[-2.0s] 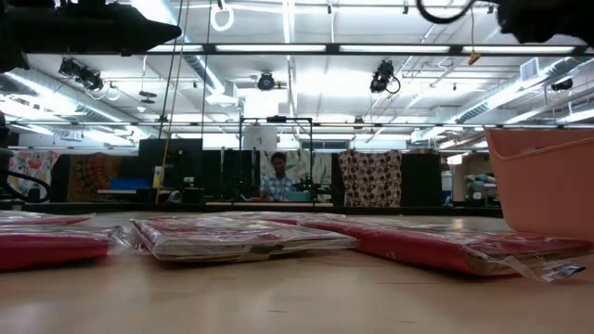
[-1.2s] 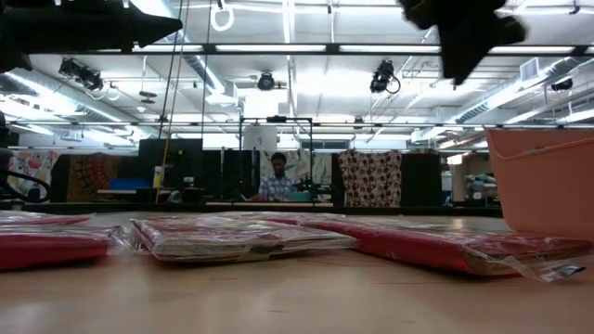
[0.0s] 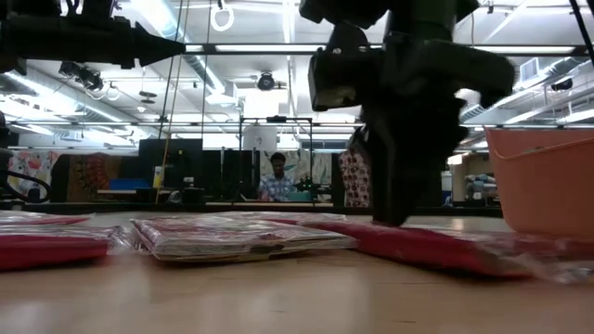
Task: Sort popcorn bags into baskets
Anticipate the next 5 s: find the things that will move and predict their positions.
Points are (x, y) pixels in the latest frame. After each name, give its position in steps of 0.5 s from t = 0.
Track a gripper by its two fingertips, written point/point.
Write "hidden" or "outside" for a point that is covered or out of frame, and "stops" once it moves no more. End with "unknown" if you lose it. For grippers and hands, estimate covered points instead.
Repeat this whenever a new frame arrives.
red wrapped popcorn bag: (444, 247) (415, 222) (412, 220) (412, 220) (412, 219) (413, 209) (411, 167) (444, 91) hidden hidden hidden
robot's left gripper: (185, 48)/(187, 48) (185, 48)/(187, 48) (185, 48)/(187, 48) (185, 48)/(187, 48) (185, 48)/(187, 48) (185, 48)/(187, 48) (185, 48)/(187, 48) (185, 48)/(187, 48) (184, 43)/(186, 44) (179, 24)/(181, 24) (179, 21)/(181, 21)
robot's right gripper: (395, 218)/(382, 220) (390, 220)/(385, 210) (391, 196)/(389, 187) (358, 199)/(370, 191) (374, 225)/(388, 216) (389, 228)/(391, 226) (388, 169)/(388, 169) (396, 76)/(397, 77) (489, 33)/(490, 34) outside (541, 72)/(556, 72)

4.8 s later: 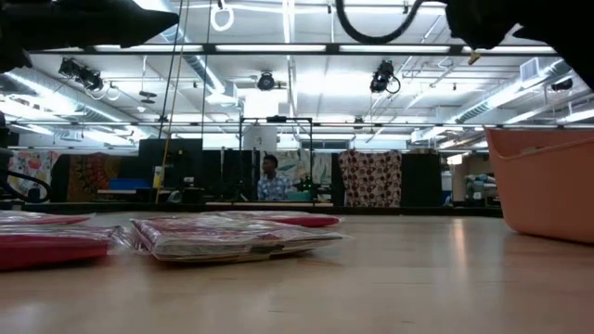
red wrapped popcorn bag: (232, 238) (232, 238) (232, 238) (243, 236) (295, 226) (343, 220) (367, 219) (372, 218) (388, 218) (392, 218) (395, 216)
robot's left gripper: (178, 19)/(180, 19) (182, 30)/(184, 30) (184, 59)/(186, 60) (184, 63)/(186, 63) stops
robot's right gripper: outside (429, 52)/(439, 60) (312, 124)/(315, 127) (247, 206)/(248, 208) (288, 222)/(291, 219) (366, 204)/(367, 197) (328, 192)/(334, 186) (352, 220)/(364, 215) (398, 212)/(384, 208) (373, 197)/(373, 190) (383, 225)/(383, 207)

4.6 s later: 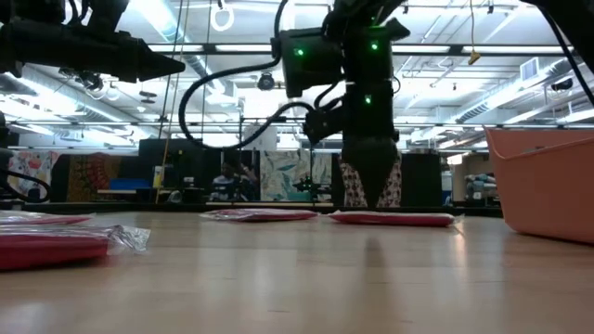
red wrapped popcorn bag: (392, 218) (396, 216) (400, 214) (393, 189) (399, 141) (452, 77) (543, 80) hidden hidden hidden hidden
robot's left gripper: (184, 66)/(186, 67) (184, 66)/(186, 67) (184, 66)/(186, 67) (184, 66)/(186, 67) (184, 66)/(186, 67) (183, 55)/(185, 56) (179, 37)/(182, 37) (176, 26)/(178, 25) (177, 30)/(180, 29) (183, 49)/(185, 49) (186, 66)/(188, 65)
robot's right gripper: (372, 204)/(373, 194) (386, 227)/(386, 209) (388, 226)/(388, 225) (384, 164)/(384, 163) (377, 100)/(377, 100) (445, 14)/(445, 14) outside outside (512, 84)/(524, 90) (358, 92)/(363, 97) (307, 166)/(309, 164)

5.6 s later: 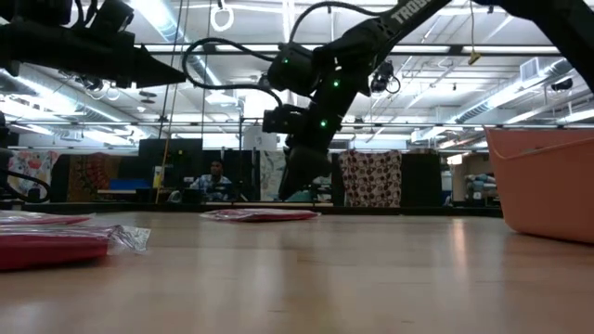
red wrapped popcorn bag: (260, 215) (260, 214) (269, 214) (293, 216) stops
robot's right gripper: (280, 196)/(279, 191) (276, 214)/(274, 211) (282, 218)/(283, 218) (309, 196)/(310, 198) (323, 198)/(315, 192) (328, 220)/(320, 212) stops

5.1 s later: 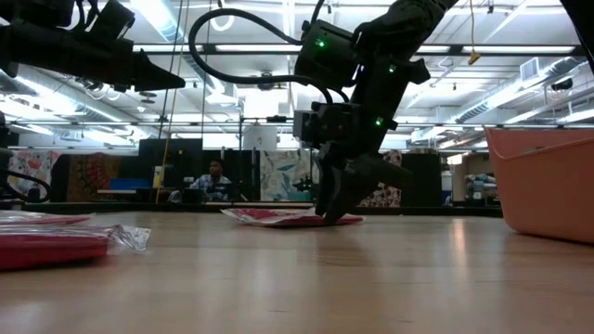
red wrapped popcorn bag: (292, 217) (292, 217) (293, 217) (297, 216) (303, 211) (319, 197) (327, 217) (328, 217) (333, 216) stops
robot's right gripper: (326, 220)/(318, 212) (326, 220)/(318, 212) (324, 221)/(316, 213) (321, 220)/(313, 212) (328, 220)/(328, 219) (330, 148)/(330, 148) (326, 190)/(324, 186) (308, 214)/(306, 206) (307, 228)/(307, 227) (306, 178)/(306, 178) (277, 180)/(280, 175)

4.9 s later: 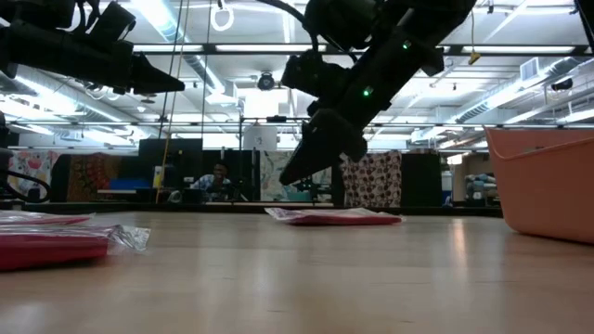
red wrapped popcorn bag: (335, 217) (335, 217) (334, 216) (330, 207) (331, 167) (412, 125) (505, 83) (558, 101) (585, 133) hidden hidden
robot's left gripper: (184, 87)/(185, 87) (184, 87)/(185, 87) (184, 88)/(185, 88) (184, 90)/(185, 89) (184, 90)/(185, 89) (184, 89)/(185, 89) (184, 89)/(185, 89) (184, 89)/(185, 89) (184, 89)/(185, 89) (184, 88)/(185, 88) (188, 70)/(188, 70)
robot's right gripper: (282, 177)/(284, 175) (273, 196)/(286, 188) (278, 230)/(287, 226) (288, 207)/(288, 206) (312, 116)/(312, 116) outside outside (537, 29)/(537, 29) outside outside (523, 18)/(524, 37)

